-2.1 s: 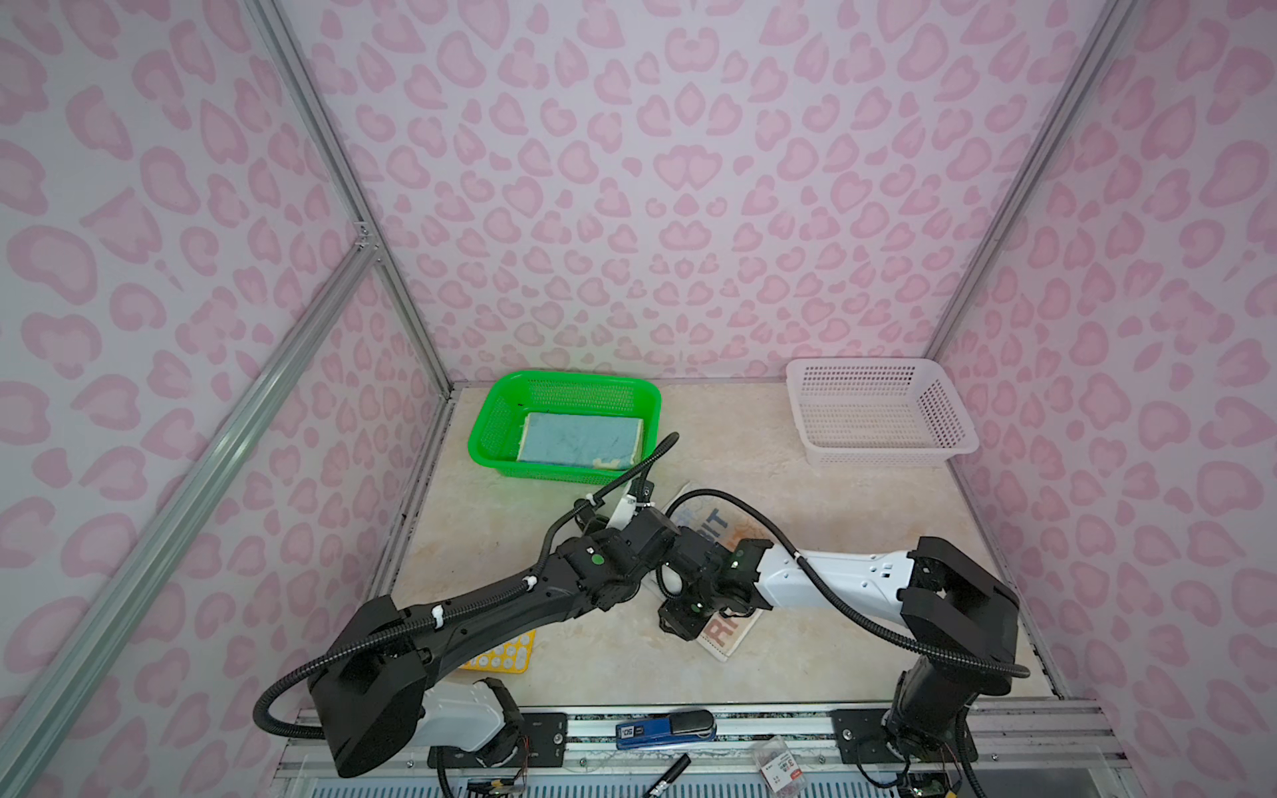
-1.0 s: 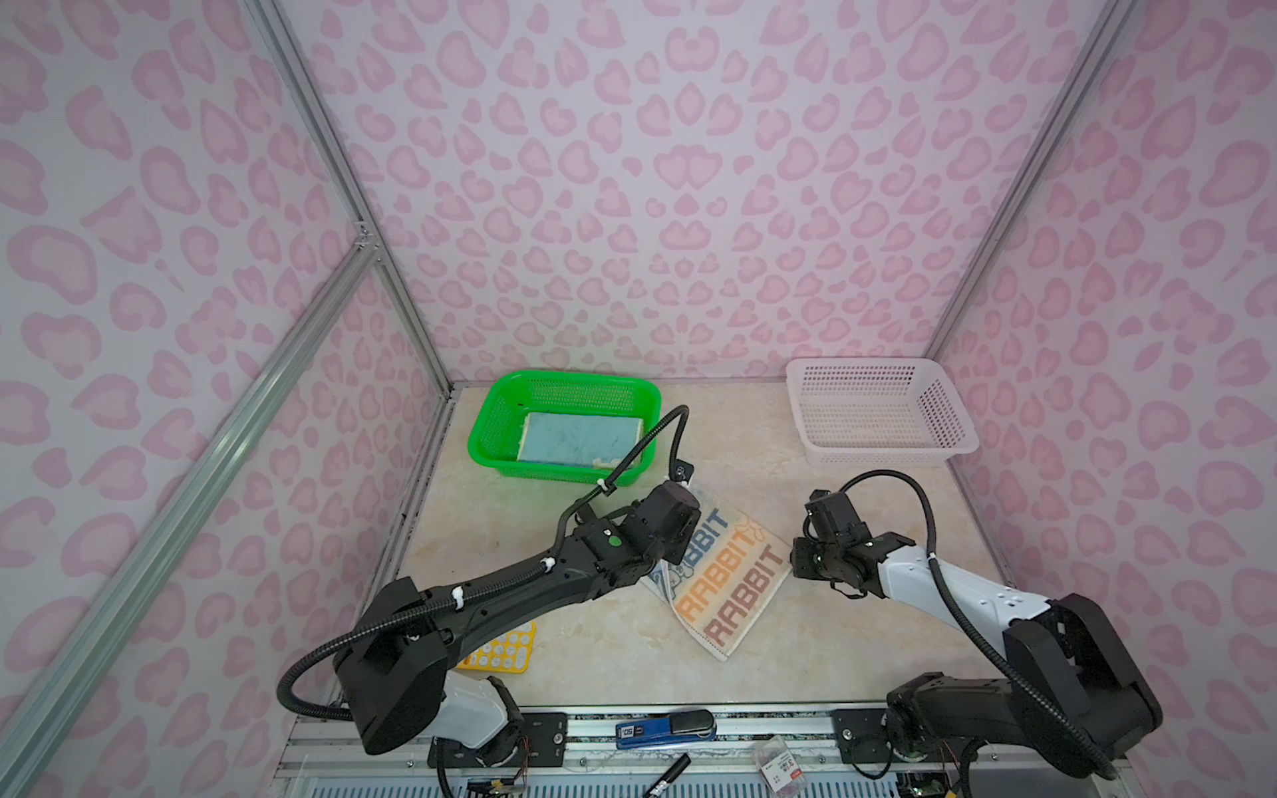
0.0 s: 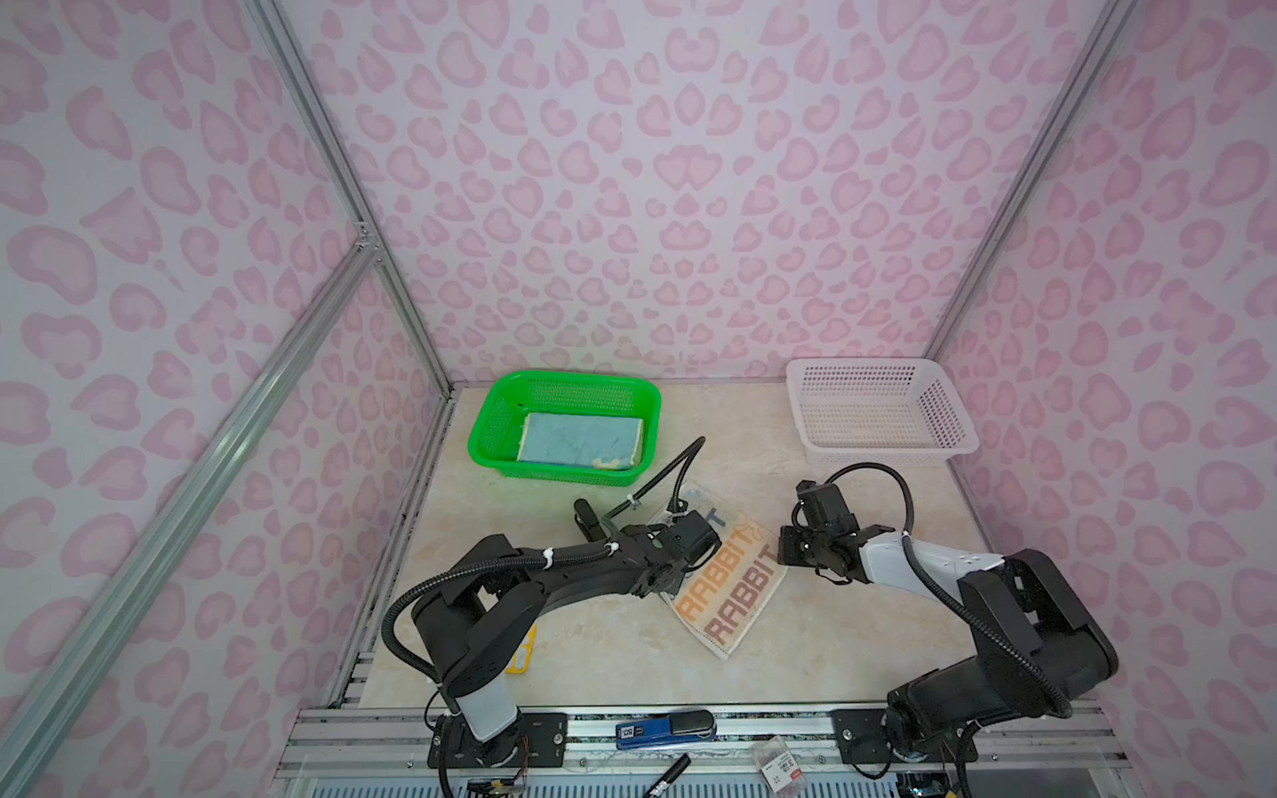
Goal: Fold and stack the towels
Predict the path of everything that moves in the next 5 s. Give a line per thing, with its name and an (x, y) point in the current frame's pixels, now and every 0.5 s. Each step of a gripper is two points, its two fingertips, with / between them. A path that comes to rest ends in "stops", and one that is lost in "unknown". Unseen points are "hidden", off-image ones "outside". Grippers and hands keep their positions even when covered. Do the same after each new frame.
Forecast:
white towel with RABBIT lettering: (716, 571) (718, 566) (726, 557) (728, 549) (728, 551) (724, 551) (724, 549) (732, 537) (729, 541) (729, 552) (736, 558)
robot's left gripper: (648, 559)/(658, 563) (629, 560)/(651, 568) (651, 508)/(687, 520) (676, 463)/(700, 471) (679, 476)/(697, 482) (689, 475)/(696, 478) (691, 475)/(692, 476) (684, 464)/(685, 465) (678, 478)/(680, 479) (665, 502)/(667, 502) (654, 539)/(663, 543)
robot's right gripper: (784, 546)/(784, 546) (789, 541)/(789, 541) (796, 504)/(796, 504) (787, 495)/(787, 495) (792, 503)/(793, 503) (793, 506)/(794, 506) (798, 496)/(798, 496) (803, 490)/(803, 490) (800, 501)/(801, 501) (787, 543)/(787, 543) (777, 590)/(780, 589)

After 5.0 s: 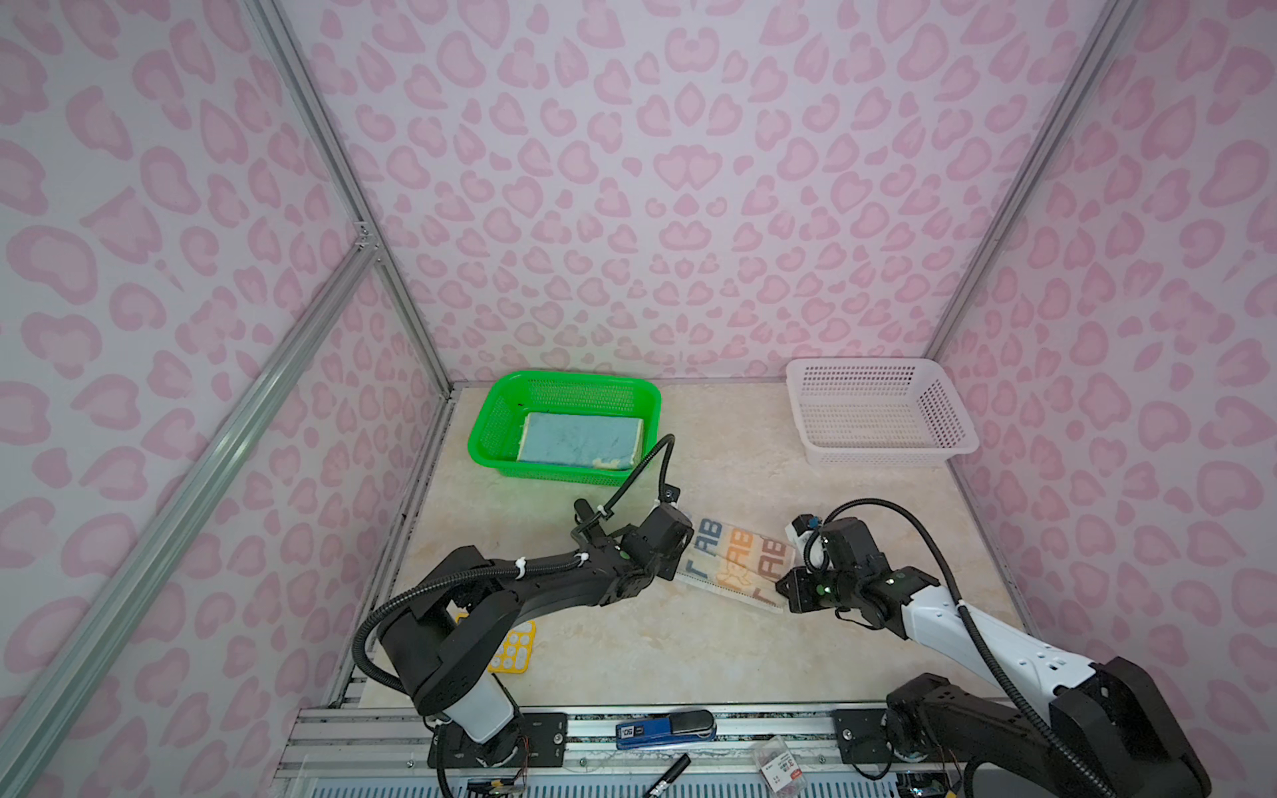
white towel with RABBIT lettering: (736, 559) (732, 557) (730, 559) (728, 549) (730, 547) (728, 549) (723, 535) (687, 464) (637, 430) (594, 437) (583, 439)
robot's left gripper: (657, 538)/(662, 540) (628, 528)/(664, 539) (637, 520)/(685, 534) (633, 536)/(680, 544) (651, 546)/(692, 548) (684, 552)/(694, 551) (691, 523)/(694, 523) (662, 438)/(665, 439) (601, 407)/(604, 408) (546, 421)/(554, 423) (512, 421)/(555, 432)
robot's right gripper: (778, 587)/(779, 587) (777, 581)/(792, 579) (769, 585)/(784, 584) (769, 564)/(787, 566) (775, 556)/(794, 556) (773, 553)/(791, 553) (780, 544)/(802, 544) (802, 549)/(822, 549) (795, 550)/(816, 547) (781, 553)/(802, 549) (764, 542)/(787, 537)

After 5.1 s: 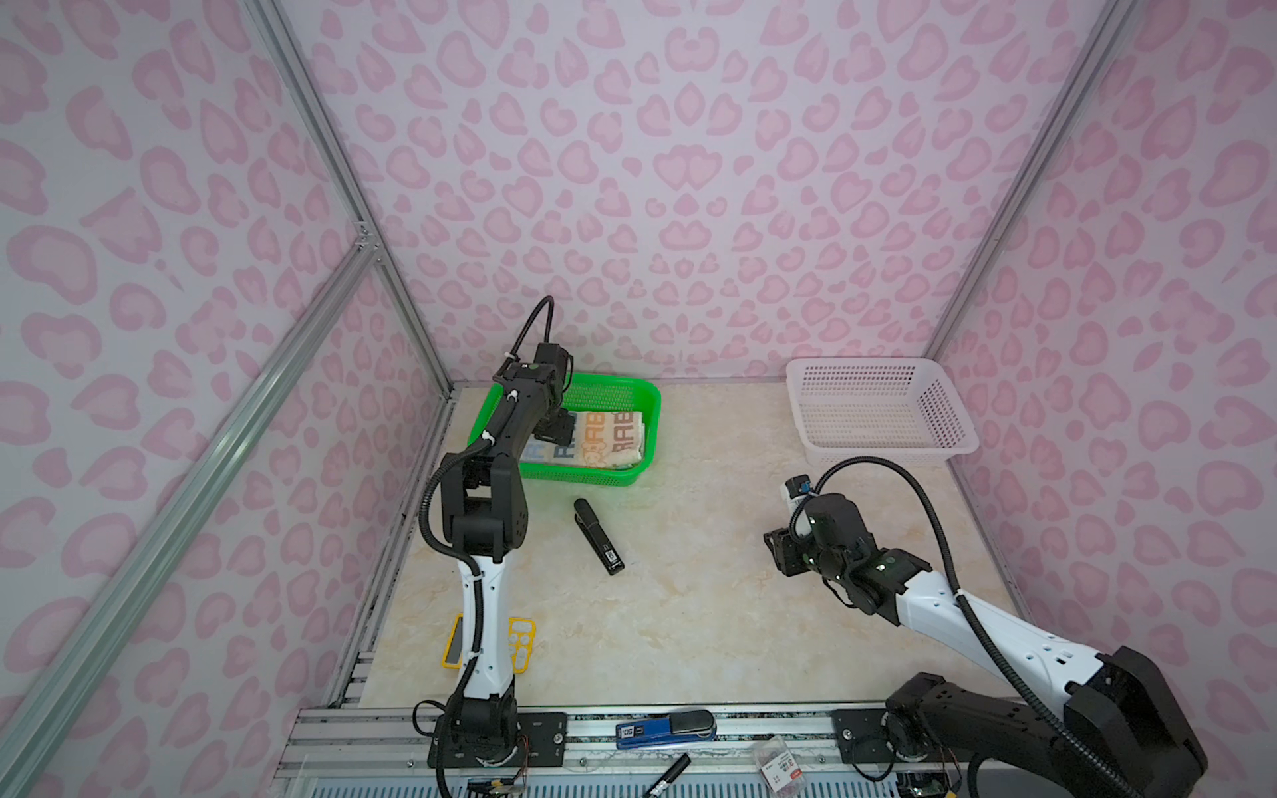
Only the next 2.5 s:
robot's left gripper: (514, 430)/(557, 440) (512, 410)/(560, 414) (507, 438)/(558, 438) (508, 493)/(560, 491) (499, 494)/(549, 490) (480, 497)/(527, 483)
robot's right gripper: (765, 538)/(789, 532) (767, 539)/(791, 532) (783, 527)/(833, 515) (820, 509)/(870, 504) (818, 504)/(867, 498) (827, 488)/(877, 486)

